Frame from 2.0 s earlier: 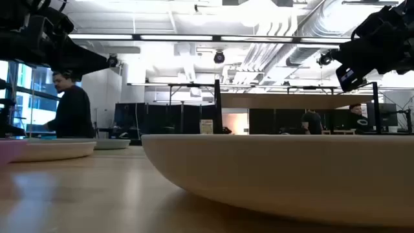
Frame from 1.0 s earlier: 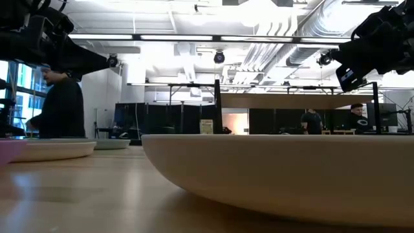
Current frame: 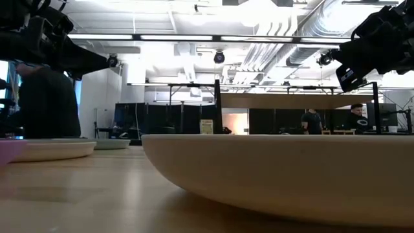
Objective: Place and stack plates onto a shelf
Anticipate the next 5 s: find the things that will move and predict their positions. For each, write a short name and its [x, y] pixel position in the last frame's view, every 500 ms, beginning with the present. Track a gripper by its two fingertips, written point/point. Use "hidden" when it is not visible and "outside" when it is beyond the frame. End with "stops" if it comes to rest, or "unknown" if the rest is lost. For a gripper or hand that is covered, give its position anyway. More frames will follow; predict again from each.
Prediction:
robot's left gripper: [109, 64]/[107, 61] [111, 60]/[109, 55] [111, 59]/[110, 52] [112, 57]/[112, 49] [104, 15]/[101, 5] outside outside outside outside [121, 12]/[120, 5] [117, 19]/[116, 11]
robot's right gripper: [340, 49]/[334, 55] [340, 49]/[334, 55] [338, 47]/[333, 52] [338, 33]/[333, 40] [337, 2]/[332, 10] outside outside outside/[338, 6] [345, 20]/[345, 26] [345, 42]/[346, 52] [348, 79]/[349, 84]

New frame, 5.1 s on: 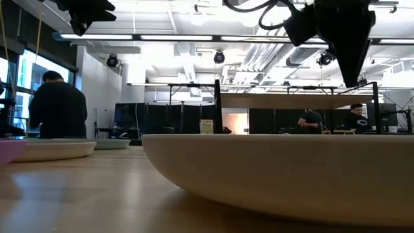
red plate: hidden hidden hidden hidden hidden hidden [383, 135] [382, 110] [353, 77] [316, 41] [302, 58]
robot's left gripper: [117, 19]/[116, 11] [117, 19]/[116, 11] [117, 19]/[116, 11] [117, 20]/[117, 13] [118, 22]/[118, 14] [121, 26]/[120, 19] stops
robot's right gripper: [351, 84]/[352, 88] [371, 121]/[371, 123] [378, 146]/[381, 146] [371, 152]/[374, 151] [374, 159]/[376, 157] [382, 157]/[382, 156] [362, 117]/[362, 117] [367, 90]/[367, 90] [335, 30]/[335, 30] [299, 20]/[299, 20] [290, 45]/[290, 45]

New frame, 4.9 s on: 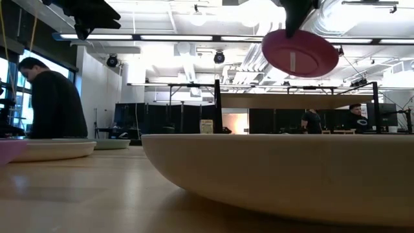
red plate: [300, 54] [309, 73] [315, 84] [319, 85] [322, 86] [322, 87] stops
robot's left gripper: [121, 26]/[121, 19] [121, 29]/[122, 23] [121, 29]/[122, 23] [121, 30]/[122, 24] [121, 30]/[122, 24] [121, 30]/[122, 24] [122, 28]/[123, 22] [122, 28]/[123, 22] [131, 6]/outside outside [165, 0]/outside
robot's right gripper: [289, 40]/[289, 40] [303, 67]/[303, 67] [308, 80]/[308, 80] [310, 83]/[310, 83] [312, 84]/[312, 84] [311, 85]/[311, 85] [312, 86]/[313, 86] [304, 75]/[306, 75] [282, 44]/[284, 45] [273, 14]/[275, 19] outside/[275, 3]

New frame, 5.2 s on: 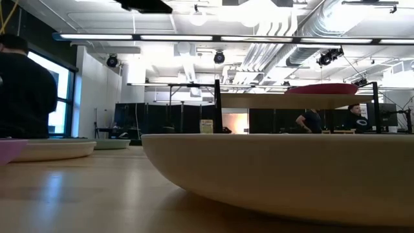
blue plate: hidden hidden hidden hidden hidden hidden [229, 141] [226, 139] [211, 116] [192, 80] [185, 46]
robot's left gripper: [173, 12]/[171, 11] [193, 53]/[189, 54] [192, 100]/[185, 104] [191, 130]/[182, 135] [191, 145]/[181, 151] [196, 142]/[188, 148] [191, 145]/[189, 147] [188, 146]/[188, 146] [171, 137]/[171, 137] [158, 81]/[158, 81] [153, 50]/[153, 50]
robot's right gripper: outside outside outside outside outside outside outside outside outside outside [259, 3]/[264, 9]

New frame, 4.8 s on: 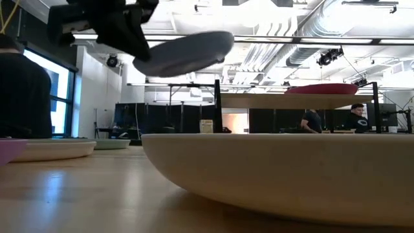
blue plate: [184, 54] [188, 34] [186, 36] [186, 38] [187, 38] [189, 39] [194, 41] [204, 42] [232, 35] [264, 39] [286, 56]
robot's left gripper: [150, 59]/[150, 59] [158, 39]/[158, 39] [153, 47]/[153, 47] [153, 47]/[153, 47] [154, 46]/[154, 46] [155, 45]/[154, 46] [158, 43]/[152, 48] [159, 42]/[152, 47] [159, 42]/[154, 48] [160, 49]/[157, 55] [158, 60]/[157, 65]
robot's right gripper: outside [238, 15]/[245, 20] [226, 19]/[233, 25] [220, 34]/[227, 39] [224, 36]/[225, 36] [226, 37]/[226, 37] [229, 39]/[229, 39] [237, 40]/[237, 40] [260, 28]/[260, 28] [289, 32]/[289, 32] [316, 54]/[316, 54]

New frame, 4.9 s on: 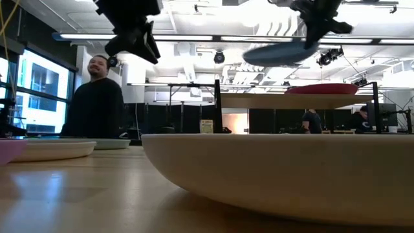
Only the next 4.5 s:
red plate: [322, 90] [322, 90] [322, 90] [322, 90] [322, 90] [317, 90] [314, 90] stops
blue plate: [281, 54] [309, 67] [311, 75] [318, 79] [320, 80] [318, 83] [315, 83] [313, 84] stops
robot's left gripper: [159, 58]/[157, 63] [153, 67]/[153, 71] [149, 71]/[149, 75] [148, 75]/[148, 79] [148, 78]/[148, 81] [148, 78]/[148, 81] [148, 78]/[148, 81] [148, 78]/[149, 81] [148, 78]/[148, 81] [127, 92]/[127, 94]
robot's right gripper: [308, 50]/[308, 50] [338, 63]/[338, 63] [341, 72]/[341, 72] [349, 74]/[349, 74] [351, 75]/[351, 75] [348, 82]/[348, 82] [345, 81]/[345, 81] [344, 81]/[347, 82] [340, 79]/[349, 80] [328, 57]/[334, 62]

